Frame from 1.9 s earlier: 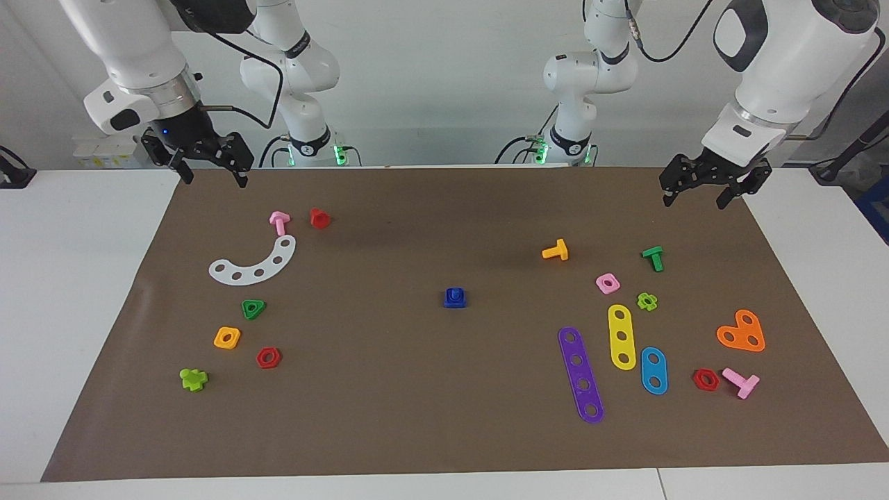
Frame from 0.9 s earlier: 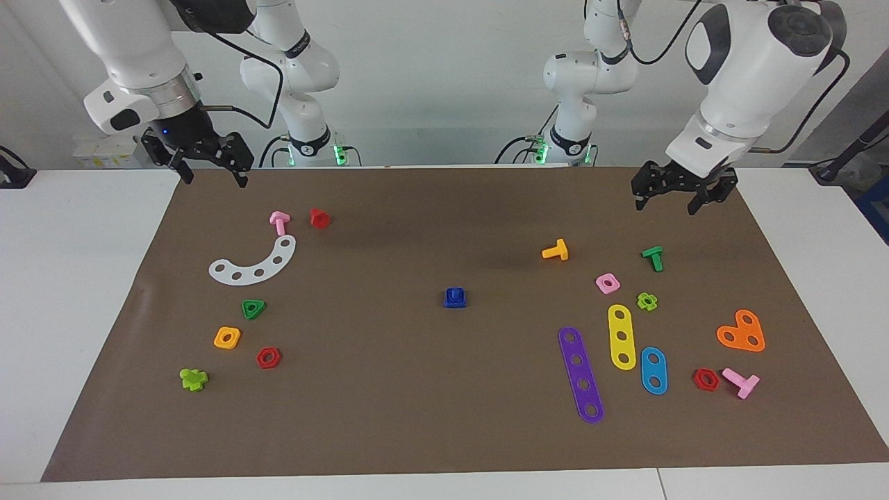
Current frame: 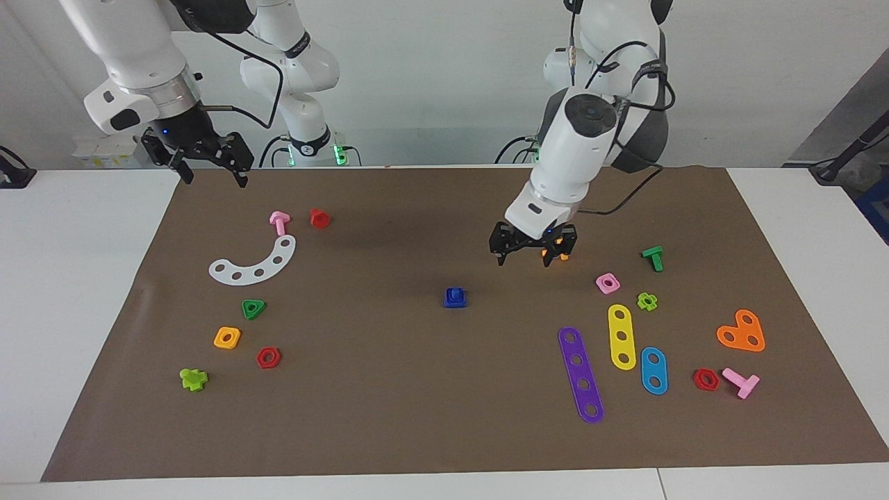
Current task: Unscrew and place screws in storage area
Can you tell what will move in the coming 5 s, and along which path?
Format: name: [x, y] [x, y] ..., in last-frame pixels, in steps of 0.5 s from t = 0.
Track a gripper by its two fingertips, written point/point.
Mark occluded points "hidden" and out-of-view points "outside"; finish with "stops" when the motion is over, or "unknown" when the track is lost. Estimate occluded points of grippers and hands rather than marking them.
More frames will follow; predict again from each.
blue square nut: [454, 294] [454, 294] [454, 294] [454, 294] [454, 294] [456, 294] [457, 294] [459, 292] [461, 290] [491, 299] [557, 307]
robot's left gripper: [499, 262]/[540, 263] [445, 298]/[481, 298] [439, 299]/[474, 300] [436, 299]/[469, 300] [439, 299]/[467, 300] [442, 299]/[468, 300] [445, 299]/[466, 300] [448, 298]/[467, 298] [450, 293]/[469, 294] [470, 296]/[490, 295] [548, 312]/[569, 311]

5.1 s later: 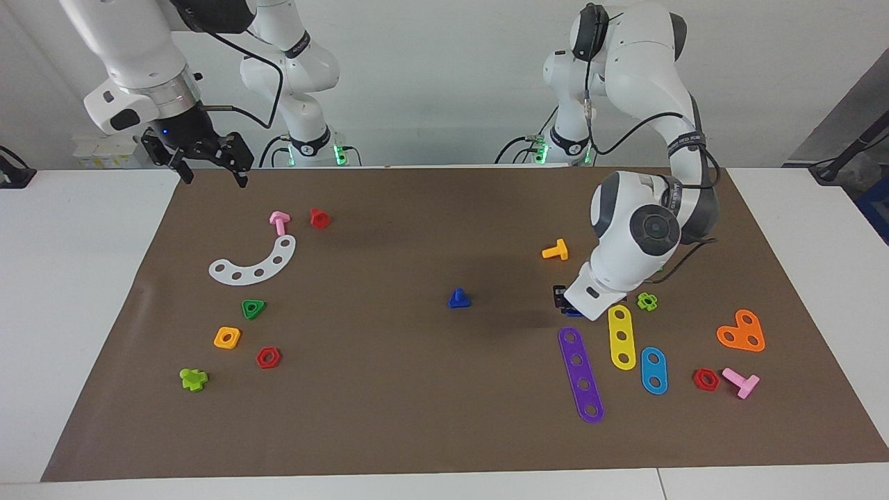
blue triangle-head screw: [458, 299] [458, 299] [458, 299] [458, 299] [458, 299] [458, 299] [458, 299] [458, 300] [416, 302] [322, 304] [286, 310]
robot's left gripper: [561, 309]/[581, 309] [561, 296]/[580, 297] [555, 292]/[588, 294] [599, 290]/[639, 289] [674, 251]/[718, 250] [685, 211]/[731, 210] stops
robot's right gripper: [192, 180]/[242, 184] [192, 180]/[242, 184] [192, 180]/[242, 184] [254, 207]/[302, 206] [408, 260]/[450, 260] [444, 298]/[481, 297] [445, 298]/[473, 296] [455, 298]/[463, 297] [429, 299]/[438, 299] [298, 299]/[307, 299] [277, 307]/[286, 307]

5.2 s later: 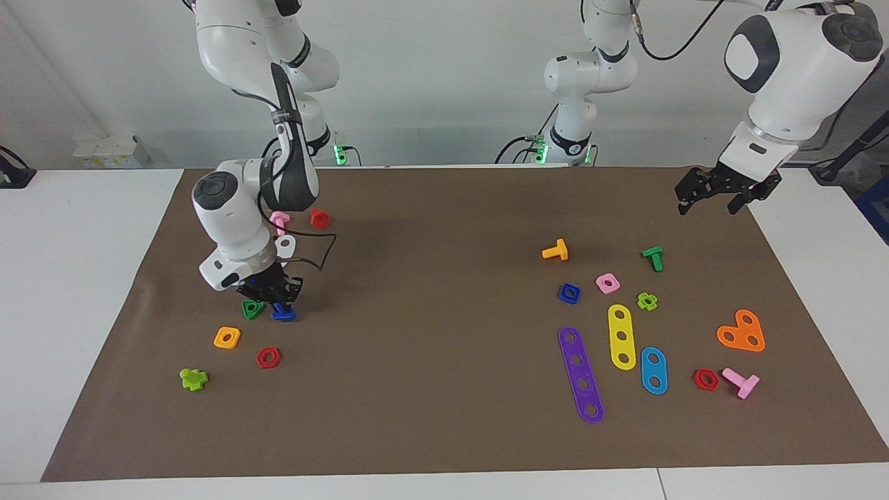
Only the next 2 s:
robot's right gripper: [279, 308]/[287, 308] [260, 310]/[292, 309] [208, 230]/[255, 230] [168, 177]/[218, 182] [173, 179]/[223, 184]

